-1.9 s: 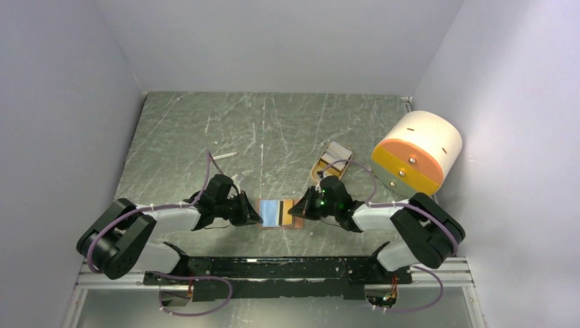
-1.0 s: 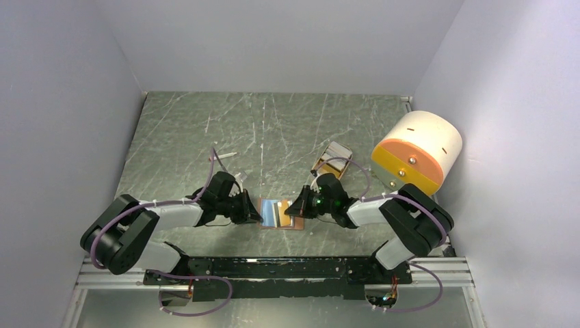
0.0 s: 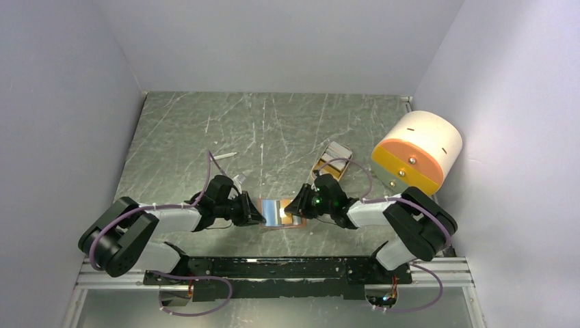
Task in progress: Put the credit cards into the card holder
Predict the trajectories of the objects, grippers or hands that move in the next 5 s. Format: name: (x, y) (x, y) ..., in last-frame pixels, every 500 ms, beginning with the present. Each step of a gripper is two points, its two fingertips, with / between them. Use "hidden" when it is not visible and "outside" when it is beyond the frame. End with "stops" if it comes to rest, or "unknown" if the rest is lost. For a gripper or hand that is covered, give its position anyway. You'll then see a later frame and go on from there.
robot's left gripper: (264, 221)/(265, 221) (265, 220)/(266, 219) (267, 220)/(268, 219) (267, 219)/(272, 217) (270, 216)/(271, 215) (269, 216)/(270, 216) (271, 214)/(271, 214) (269, 216)/(269, 215) (269, 215)/(273, 213) (273, 215)/(274, 215) (272, 210)/(274, 210)

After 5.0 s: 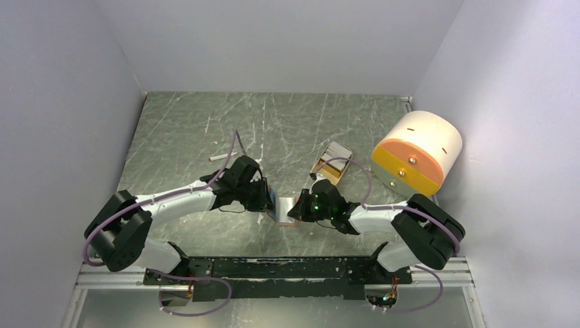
gold credit card with black stripe: (276, 207) (284, 207) (288, 210) (292, 216) stops
robot's left gripper: (272, 210)/(275, 210) (277, 212)/(278, 212) (274, 215)/(277, 215) (275, 218)/(276, 218) (273, 223)/(278, 223) (268, 221)/(272, 220) stops
robot's right gripper: (288, 214)/(290, 214) (289, 214)/(291, 214) (295, 202)/(301, 202) (310, 165)/(323, 164) (323, 162)/(337, 155) (326, 165)/(339, 156) (330, 167)/(342, 157) (332, 166)/(341, 158) (333, 165)/(341, 159) (334, 164)/(339, 159) (333, 164)/(336, 161)

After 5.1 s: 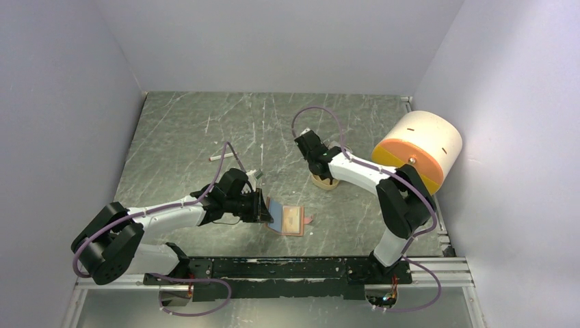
gold credit card with black stripe: hidden hidden hidden hidden (293, 206) (291, 209) (291, 210) (290, 211) (289, 214) stops
robot's left gripper: (270, 220)/(273, 220) (268, 222)/(272, 221) (270, 222)/(270, 222) (275, 220)/(279, 218) (267, 223)/(272, 220) (265, 226)/(266, 226) stops
robot's right gripper: (332, 165)/(334, 163) (323, 170)/(323, 170) (317, 167)/(317, 167) (303, 189)/(303, 189) (295, 208)/(295, 208) (293, 212)/(294, 212) (294, 213)/(294, 213) (292, 214)/(293, 214) (291, 216)/(291, 216) (291, 219)/(291, 219) (287, 220)/(287, 220)

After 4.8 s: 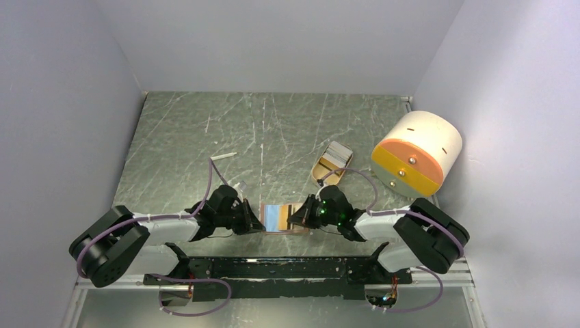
gold credit card with black stripe: (286, 217) (284, 217) (283, 217) (279, 217) (275, 217) stops
robot's left gripper: (264, 228)/(264, 228) (264, 228)/(264, 228) (264, 228)/(264, 228) (264, 227)/(265, 227) (265, 227)/(266, 227) (268, 226)/(268, 225) (269, 220)/(269, 220) (271, 222)/(272, 222) stops

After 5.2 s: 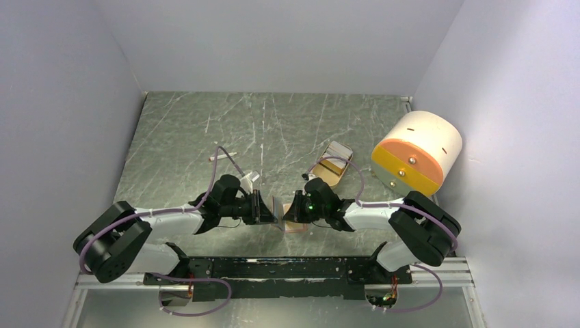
gold credit card with black stripe: (277, 213) (280, 212) (280, 211) (281, 210) (280, 209) (282, 205) (288, 210) (290, 213) (291, 214) (293, 217) (295, 219)
robot's left gripper: (276, 220)/(277, 220) (277, 220)/(278, 220) (273, 221)/(275, 220) (274, 219)/(278, 217) (275, 215)/(275, 215) (274, 207)/(274, 207) (272, 211)/(273, 211) (271, 216)/(272, 216) (277, 215)/(278, 215) (277, 218)/(278, 218) (279, 220)/(282, 219)
robot's right gripper: (284, 218)/(285, 218) (283, 218)/(285, 218) (284, 219)/(286, 219) (283, 219)/(285, 219) (281, 207)/(290, 207) (274, 201)/(286, 202) (282, 204)/(292, 205) (289, 206)/(296, 206) (275, 210)/(279, 210) (290, 209)/(295, 209) (303, 179)/(316, 178)

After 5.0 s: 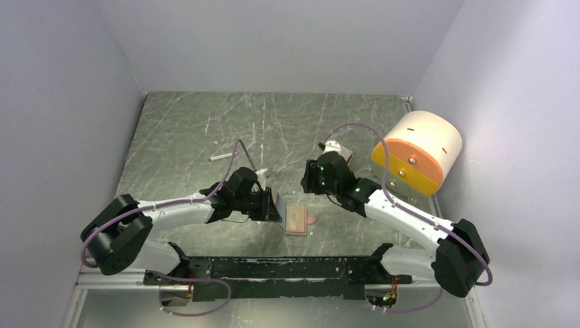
robot's right gripper: (302, 182)/(314, 181) (320, 162)/(334, 156) (328, 164)/(340, 154) (330, 163)/(340, 154) (332, 161)/(339, 154) (332, 160)/(338, 155) (333, 158)/(337, 155) (329, 159)/(335, 153) (328, 165)/(340, 154) (332, 163)/(341, 155) (333, 160)/(339, 154)

